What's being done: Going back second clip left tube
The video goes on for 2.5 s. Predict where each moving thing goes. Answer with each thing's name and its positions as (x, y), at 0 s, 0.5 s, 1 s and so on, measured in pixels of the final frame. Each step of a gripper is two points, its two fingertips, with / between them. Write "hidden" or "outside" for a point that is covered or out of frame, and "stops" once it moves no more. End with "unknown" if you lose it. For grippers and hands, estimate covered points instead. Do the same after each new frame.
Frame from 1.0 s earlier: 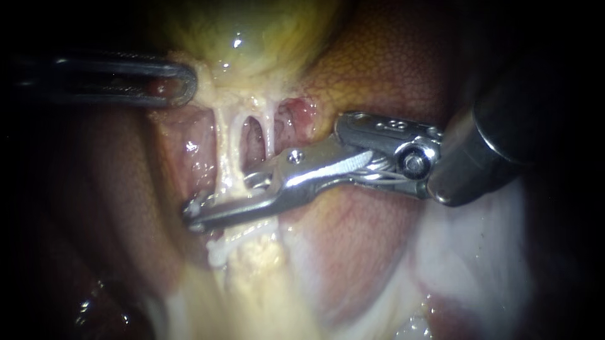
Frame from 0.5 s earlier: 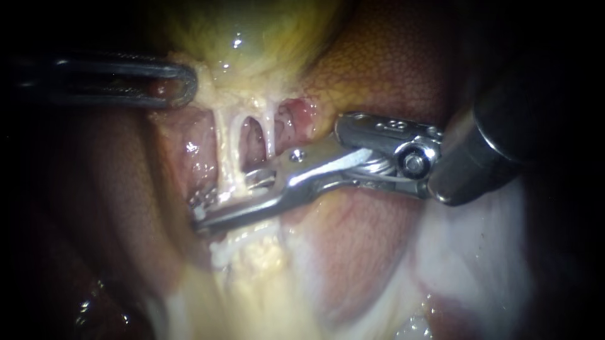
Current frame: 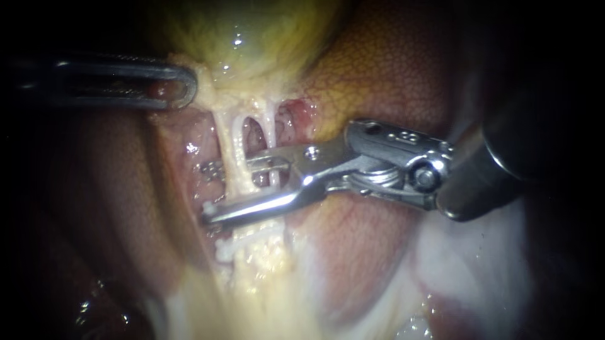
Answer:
white surgical clip: (238, 201) (236, 203) (235, 203) (235, 204) (237, 205) (249, 213)
green gallbladder: (244, 41) (243, 41) (243, 41) (244, 42) (246, 43) (265, 52)
left gripper: (197, 82)/(194, 91) (194, 83)/(191, 91) (192, 83)/(189, 92) (193, 85)/(190, 93) (196, 89)/(193, 97) (225, 102)/(221, 111)
right gripper: (202, 171)/(205, 220) (262, 153)/(259, 219) (324, 157)/(324, 234) (356, 161)/(360, 241) (361, 156)/(364, 231) (365, 159)/(368, 234)

